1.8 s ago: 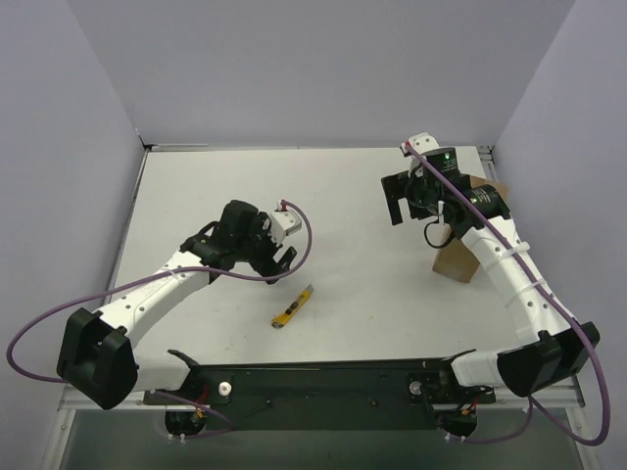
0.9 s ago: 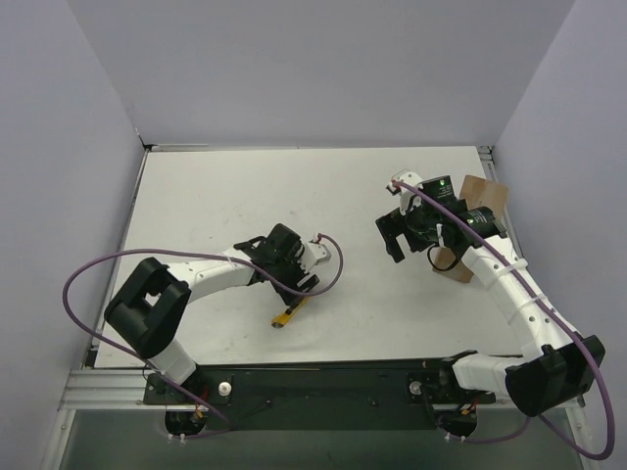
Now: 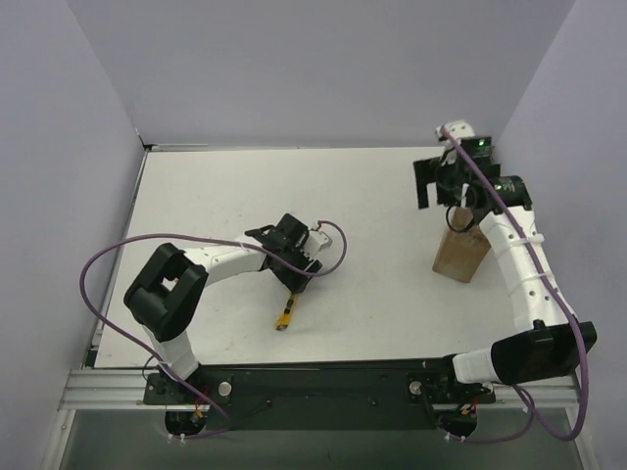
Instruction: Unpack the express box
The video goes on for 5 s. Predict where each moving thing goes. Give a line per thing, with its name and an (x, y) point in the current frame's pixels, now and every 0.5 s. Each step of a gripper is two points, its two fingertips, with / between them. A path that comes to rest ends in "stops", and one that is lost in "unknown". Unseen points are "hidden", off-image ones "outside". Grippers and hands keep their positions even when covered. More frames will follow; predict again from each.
brown cardboard box: (471, 228) (471, 228) (465, 226) (440, 220) (393, 224) (341, 230) (352, 226) (377, 219) (388, 217) (356, 219) (323, 223)
robot's left gripper: (289, 275)/(303, 290) (312, 220)/(327, 234) (373, 206)/(373, 206) (402, 216)/(402, 216) (368, 235)/(368, 235) (317, 230)/(317, 230) (305, 227)/(305, 227) (371, 203)/(375, 208) (335, 176)/(338, 179) (340, 205)/(347, 211) (295, 243)/(300, 252)
robot's right gripper: (420, 197)/(460, 190) (499, 177)/(536, 185) (529, 232)/(533, 233) (470, 238)/(473, 239) (403, 232)/(406, 231) (356, 230)/(359, 230) (385, 206)/(389, 206) (437, 182)/(445, 182) (444, 226)/(448, 226) (423, 222)/(428, 221) (345, 207)/(351, 205)

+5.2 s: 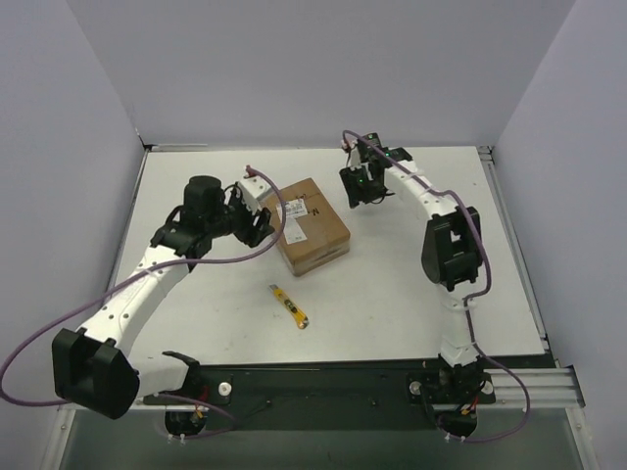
brown cardboard box: (305, 226) (305, 226) (305, 226) (308, 234) (305, 241) (305, 237) (299, 234) (294, 232) (286, 222) (256, 212) (257, 211)
robot's left gripper: (261, 212)/(275, 228) (272, 177)/(289, 188) (268, 188)/(278, 192) (271, 203)/(280, 205) (267, 227)/(278, 229) (269, 229)/(270, 228) (266, 228)/(266, 228) (254, 228)/(254, 228) (246, 229)/(247, 229) (239, 253)/(243, 250) (231, 263)/(232, 262)
robot's right gripper: (352, 206)/(366, 202) (369, 232)/(389, 228) (355, 258)/(372, 251) (357, 259)/(374, 252) (354, 241)/(371, 234) (355, 232)/(372, 225) (367, 231)/(386, 225) (351, 238)/(368, 232) (333, 219)/(348, 215) (282, 221)/(295, 215) (305, 217)/(319, 209)

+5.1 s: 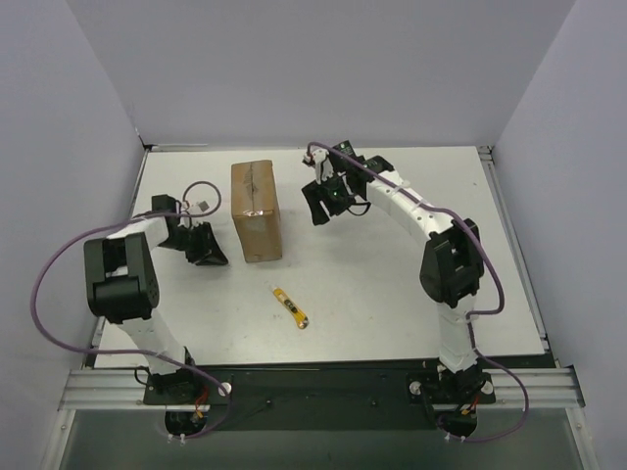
yellow utility knife: (289, 305) (289, 305) (289, 305) (296, 293) (303, 280) (310, 267) (323, 243) (335, 222) (344, 219) (352, 217) (350, 209)
robot's left gripper: (224, 262)/(227, 261) (221, 263)/(229, 288) (290, 294)/(283, 308) (292, 296)/(282, 309) (290, 298)/(286, 304) (303, 272)/(301, 280) (323, 228)/(326, 235) (330, 223)/(334, 229) (325, 212)/(333, 228) (343, 217)/(345, 230) (346, 218)/(346, 218)
robot's right gripper: (315, 223)/(330, 213) (371, 231)/(396, 222) (377, 233)/(401, 224) (387, 241)/(412, 236) (392, 240)/(415, 236) (372, 218)/(394, 218) (345, 214)/(365, 217) (345, 220)/(351, 220) (369, 207)/(371, 206) (364, 216)/(366, 212) (356, 206)/(363, 196)

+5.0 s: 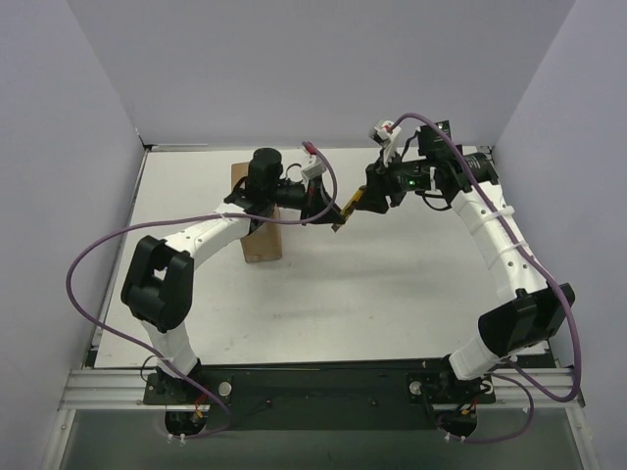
brown cardboard box: (257, 211) (257, 211) (257, 211) (257, 211) (257, 211) (257, 211) (257, 211) (260, 211) (267, 212) stops
yellow utility knife: (350, 209) (352, 199) (351, 201) (351, 202) (352, 203) (360, 198) (379, 181) (385, 166) (382, 165) (377, 168) (372, 169)
robot's left gripper: (346, 218)/(346, 218) (350, 208)/(350, 208) (351, 212)/(351, 212) (351, 212)/(351, 212) (351, 213)/(351, 213) (352, 207)/(351, 212) (276, 134)/(276, 134) (226, 213)/(226, 213) (275, 250)/(275, 250) (251, 227)/(262, 241) (224, 166)/(245, 171)
robot's right gripper: (356, 206)/(363, 196) (355, 212)/(366, 197) (342, 214)/(350, 200) (342, 212)/(349, 201) (342, 208)/(348, 198) (349, 201)/(353, 197) (376, 177)/(381, 173) (378, 166)/(384, 163) (379, 166)/(386, 165) (358, 174)/(364, 172) (359, 173)/(365, 170)

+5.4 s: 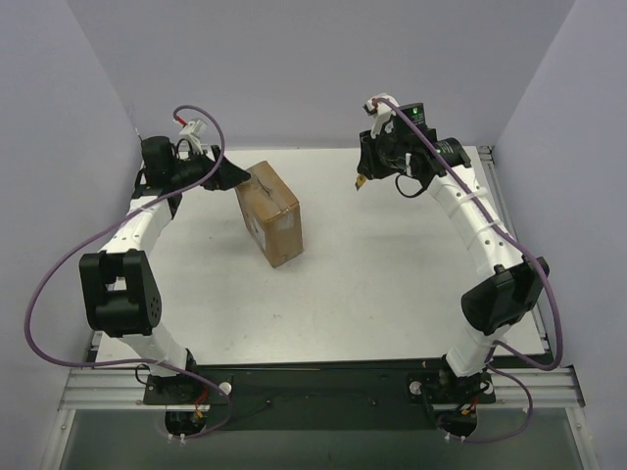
brown cardboard box: (269, 213) (279, 223) (285, 228) (291, 232) (291, 232) (293, 234) (296, 234) (300, 238) stops
yellow utility knife: (368, 169) (327, 135) (277, 164) (271, 174) (274, 180) (281, 187) (286, 185) (284, 187) (284, 191) (287, 194) (290, 198)
robot's left gripper: (236, 172)/(250, 174) (245, 195)/(256, 193) (251, 201)/(261, 198) (257, 204)/(267, 201) (258, 203)/(267, 201) (259, 203)/(267, 201) (261, 204)/(270, 201) (267, 206)/(275, 204) stops
robot's right gripper: (359, 170)/(365, 167) (317, 131)/(324, 128) (267, 165)/(272, 161) (262, 175)/(267, 170) (265, 177)/(270, 172) (278, 184)/(283, 179) (280, 177)/(286, 172) (274, 177)/(280, 173) (274, 184)/(280, 180) (280, 188)/(286, 183) (284, 195)/(290, 190)

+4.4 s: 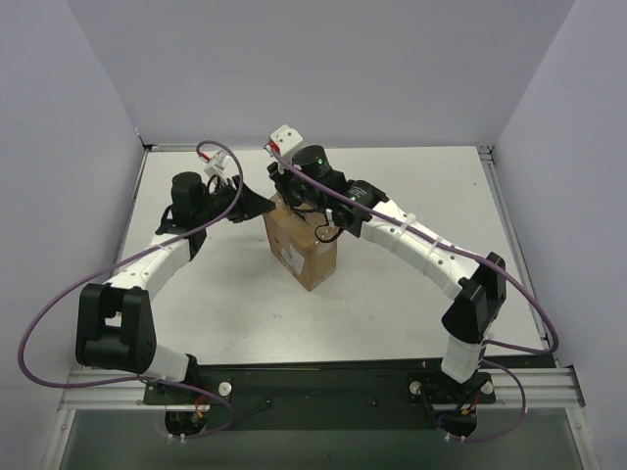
yellow utility knife: (286, 193) (289, 197) (292, 200) (297, 204) (302, 207) (311, 213) (318, 220) (324, 229) (374, 236) (377, 232) (359, 227)
robot's left gripper: (267, 206)/(274, 204) (267, 204)/(274, 203) (267, 204)/(273, 202) (267, 202)/(272, 201) (267, 201)/(272, 200) (268, 201)/(273, 200) (270, 202)/(275, 201) (265, 202)/(269, 202) (258, 196)/(264, 195) (250, 183)/(256, 183) (264, 201)/(270, 203)
robot's right gripper: (277, 186)/(283, 182) (283, 193)/(289, 189) (287, 198)/(293, 194) (296, 202)/(302, 197) (302, 207)/(308, 202) (309, 213)/(315, 208) (316, 220)/(322, 215) (318, 230)/(324, 225) (365, 243)/(371, 238) (377, 234)/(384, 231) (348, 222)/(354, 219)

